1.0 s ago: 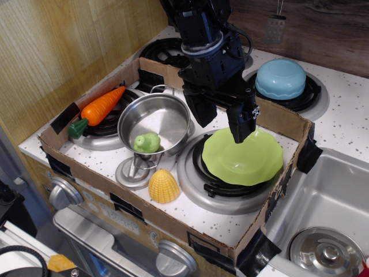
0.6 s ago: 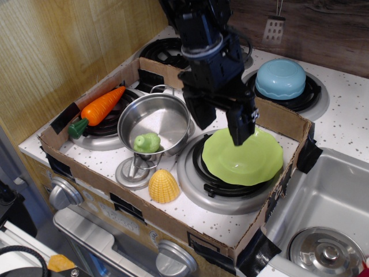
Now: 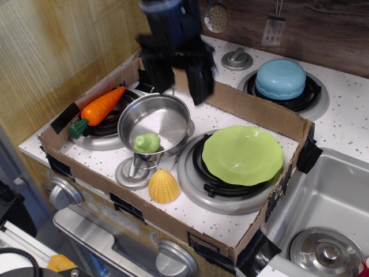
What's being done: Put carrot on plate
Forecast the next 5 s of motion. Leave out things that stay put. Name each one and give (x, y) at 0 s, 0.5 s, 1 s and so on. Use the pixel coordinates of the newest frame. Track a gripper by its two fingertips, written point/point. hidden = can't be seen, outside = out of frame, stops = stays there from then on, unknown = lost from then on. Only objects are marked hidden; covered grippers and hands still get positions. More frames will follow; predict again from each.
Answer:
orange toy carrot: (97, 111) (97, 111) (97, 111) (97, 111) (97, 111) (97, 111) (98, 111) (98, 110) (100, 109) (96, 88) (160, 103)
black robot gripper: (163, 90)/(199, 103) (115, 72)/(150, 82) (93, 74)/(126, 88) (88, 89)/(120, 107) (80, 94)/(109, 110) (77, 107)/(106, 122) (75, 118)/(104, 133) (77, 124)/(103, 138) (79, 122)/(97, 134) (76, 102)/(97, 112) (141, 119)/(166, 127)

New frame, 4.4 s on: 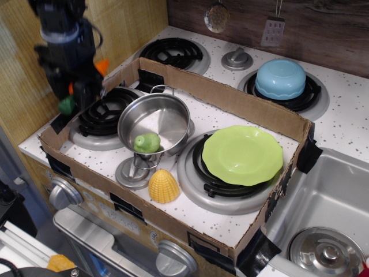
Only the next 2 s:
orange toy carrot: (84, 85) (147, 100) (210, 114) (238, 125) (242, 132)
light green plate: (243, 155) (243, 155) (243, 155) (248, 153) (256, 149)
black robot gripper: (63, 99)/(83, 110) (128, 115)/(152, 124) (192, 131)/(221, 138) (220, 141)/(255, 145) (224, 146)/(265, 147)

